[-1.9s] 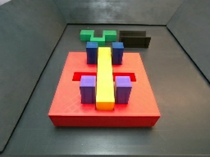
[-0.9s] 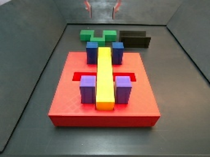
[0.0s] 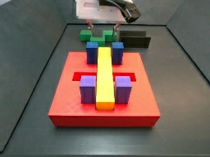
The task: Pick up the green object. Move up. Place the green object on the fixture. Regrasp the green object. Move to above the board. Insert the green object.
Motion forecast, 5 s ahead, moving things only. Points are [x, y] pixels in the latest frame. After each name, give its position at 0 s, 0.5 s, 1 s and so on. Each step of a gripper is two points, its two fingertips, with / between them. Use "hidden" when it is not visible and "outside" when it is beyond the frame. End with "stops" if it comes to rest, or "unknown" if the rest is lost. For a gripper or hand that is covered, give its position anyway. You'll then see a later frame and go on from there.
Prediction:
green arch-shaped block: [98, 37] [98, 37] [98, 37] [97, 37] [99, 37] [100, 36] [99, 33] [99, 28] [106, 24] [117, 21] [129, 17]
gripper: [113, 37]/[93, 36] [107, 39]/[87, 38] [106, 43]/[87, 42] [102, 43]/[91, 43] [102, 42]/[94, 42] [104, 41]/[95, 41] [102, 43]/[93, 42] [102, 32]/[93, 31] [109, 28]/[99, 28] [122, 23]/[113, 24] [135, 17]/[125, 18]

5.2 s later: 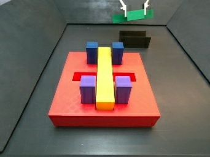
green arch-shaped block: [133, 16] [138, 20] [138, 26] [137, 31] [136, 33] stops
gripper: [139, 15]/[129, 16] [146, 15]/[136, 16] [145, 25]/[135, 26] [145, 29]/[135, 30] [152, 29]/[130, 30] [154, 11]/[132, 14] [158, 9]/[135, 10] [161, 10]/[138, 10] [164, 11]/[142, 11] [164, 11]/[141, 11] [158, 15]/[134, 16]

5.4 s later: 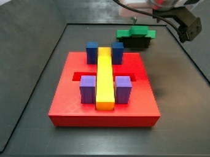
green arch-shaped block: [136, 33] [136, 33] [136, 33] [136, 33] [136, 33] [136, 33] [136, 33] [136, 33] [136, 33] [141, 18] [146, 3]
gripper: [157, 21]/[134, 22] [151, 23]/[129, 24] [150, 29]/[128, 31] [149, 32]/[128, 34] [151, 31]/[130, 34] [150, 31]/[130, 34] [145, 33]/[133, 35] [143, 34]/[134, 35] [143, 34]/[134, 35] [145, 34]/[136, 35] [154, 3]/[143, 4]

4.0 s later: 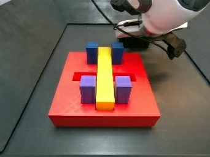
green arch-shaped block: [136, 33] [141, 18] [146, 3] hidden hidden hidden hidden [113, 0] [112, 7] [110, 16] [112, 30]
gripper: [143, 34]/[134, 35] [145, 34]/[136, 35] [154, 3]/[143, 4] outside outside outside outside outside outside outside [126, 16]/[106, 16]

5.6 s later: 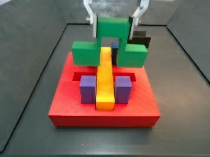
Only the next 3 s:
green arch-shaped block: [110, 45] [109, 50] [108, 55] [107, 60] [105, 62] [106, 64] [106, 65]
gripper: [121, 36]/[103, 36] [118, 44]/[101, 44] [114, 49]/[97, 48] [117, 53]/[100, 53] [113, 56]/[97, 56] [116, 59]/[100, 59] [115, 64]/[99, 64]

